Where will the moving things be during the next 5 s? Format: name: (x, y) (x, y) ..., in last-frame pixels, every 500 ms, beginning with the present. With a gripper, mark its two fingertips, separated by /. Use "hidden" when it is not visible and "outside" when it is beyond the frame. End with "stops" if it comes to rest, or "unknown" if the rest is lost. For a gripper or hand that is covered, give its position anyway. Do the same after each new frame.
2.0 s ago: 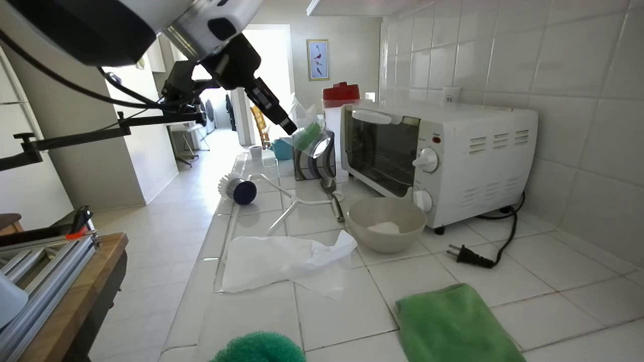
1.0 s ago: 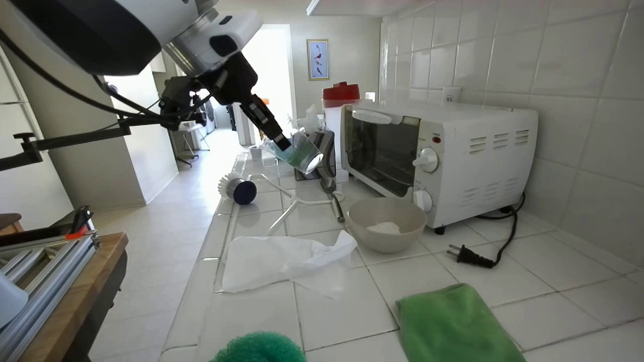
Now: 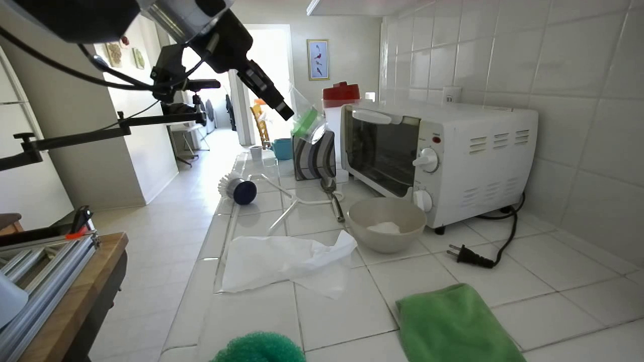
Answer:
clear plastic cup with green band: (301, 119) (315, 86) (320, 81) (327, 53) (333, 25) (336, 10) (335, 3) (333, 9) (333, 21) (336, 28) (338, 40)
gripper: (288, 117)/(288, 117) (303, 86)/(302, 85) (308, 84)/(308, 83) (324, 40)/(324, 40) (324, 10)/(323, 10) (320, 12)/(319, 12) outside (316, 26)/(316, 25) (317, 24)/(317, 23) (324, 33)/(324, 32) (324, 46)/(324, 44)

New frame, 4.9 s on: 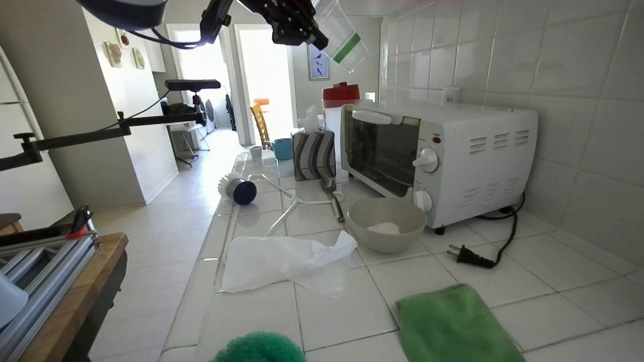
clear plastic cup with green band: (339, 39) (335, 43) (332, 48) (319, 61) (301, 85) (288, 116) (289, 148) (292, 166) (294, 173) (305, 174) (310, 175)
gripper: (324, 45)/(325, 44) (321, 48)/(321, 46) (318, 48)/(319, 47) (295, 72)/(296, 71) (286, 80)/(287, 79) (271, 111)/(273, 110) (270, 141)/(272, 141) (275, 154)/(277, 153) (277, 165)/(279, 165) (293, 163)/(295, 162) (294, 166)/(296, 165)

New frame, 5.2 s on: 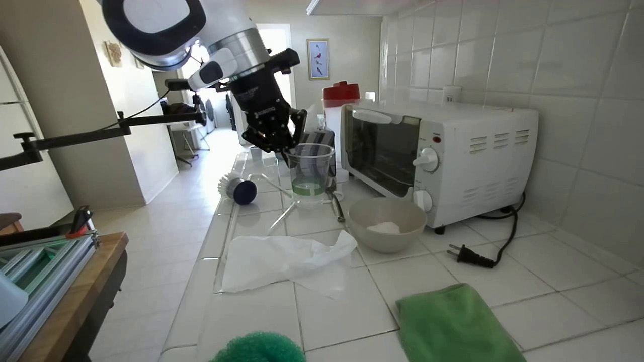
clear plastic cup with green band: (310, 175) (307, 179) (305, 184) (305, 188) stops
gripper: (294, 166)/(295, 166) (292, 171)/(294, 170) (291, 173)/(293, 173) (290, 178)/(292, 177) (284, 179)/(301, 175) (273, 173)/(309, 164) (243, 145)/(281, 138) (239, 143)/(278, 136) (243, 138)/(278, 133) (224, 142)/(265, 136) (223, 143)/(264, 135)

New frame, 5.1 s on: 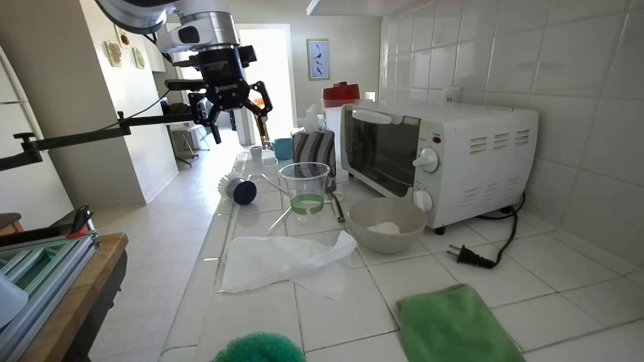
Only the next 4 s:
gripper: (222, 143)/(263, 135) (189, 139)/(237, 132) (183, 139)/(233, 132) (218, 126)/(253, 117) (263, 103)/(275, 92) (265, 109)/(274, 97) (226, 125)/(243, 113) (197, 124)/(219, 119) (223, 116)/(233, 114)

